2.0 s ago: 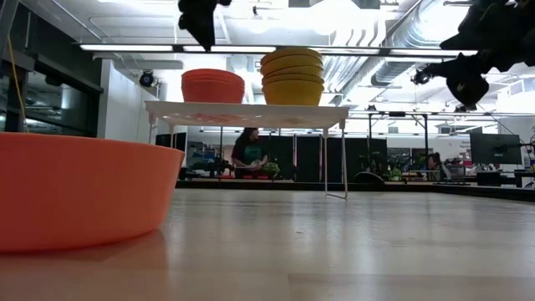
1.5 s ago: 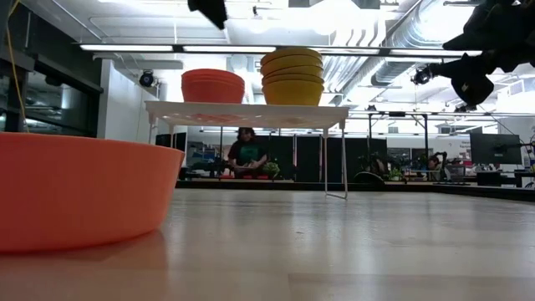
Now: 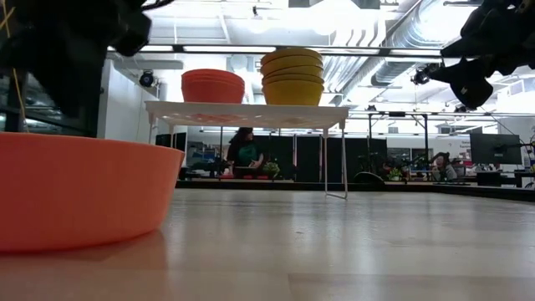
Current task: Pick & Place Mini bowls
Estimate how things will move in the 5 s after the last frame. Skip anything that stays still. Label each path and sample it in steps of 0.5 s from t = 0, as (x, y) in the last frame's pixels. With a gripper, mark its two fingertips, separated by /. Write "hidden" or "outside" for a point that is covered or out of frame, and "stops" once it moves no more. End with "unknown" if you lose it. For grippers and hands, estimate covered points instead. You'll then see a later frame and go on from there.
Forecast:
red mini bowl: (54, 191) (54, 191) (54, 191) (85, 145) (134, 45) (156, 34) (183, 36) (196, 44) (200, 51) (205, 57) (209, 64)
robot's left gripper: (75, 116)/(90, 105) (78, 158)/(93, 144) (62, 189)/(72, 182) (64, 162)/(64, 162) (119, 71)/(120, 70) (144, 40)/(144, 40) (168, 51)/(168, 51) (183, 52)/(183, 52) (193, 66)/(193, 66) (195, 72)/(195, 72) (194, 75)/(194, 75)

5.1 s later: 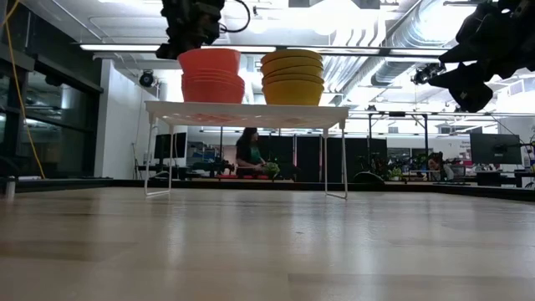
red mini bowl: (210, 64) (210, 71) (211, 77) (211, 81) stops
robot's left gripper: (195, 75)/(195, 75) (195, 81)/(195, 81) (195, 81)/(195, 81) (195, 81)/(198, 79) (198, 82)/(202, 79) (235, 60)/(237, 56) (264, 35)/(265, 31) outside (179, 24)/(178, 19) (146, 32)/(144, 26) (127, 35)/(123, 29)
robot's right gripper: (439, 62)/(430, 82) (439, 63)/(430, 83) (439, 63)/(430, 83) (439, 63)/(430, 82) (439, 62)/(430, 82) (437, 64)/(429, 83) (435, 64)/(429, 84) (437, 53)/(431, 74) (433, 51)/(429, 73) (416, 37)/(413, 57) (402, 33)/(397, 54)

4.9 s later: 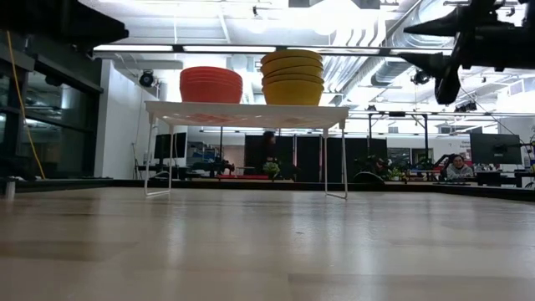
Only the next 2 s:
robot's left gripper: (129, 33)/(126, 27) (123, 48)/(118, 44) (115, 60)/(108, 57) (128, 52)/(122, 49) (121, 61)/(110, 60)
robot's right gripper: (400, 34)/(396, 55) (401, 53)/(399, 73) (414, 61)/(407, 82) (411, 67)/(405, 84) (411, 67)/(405, 84)

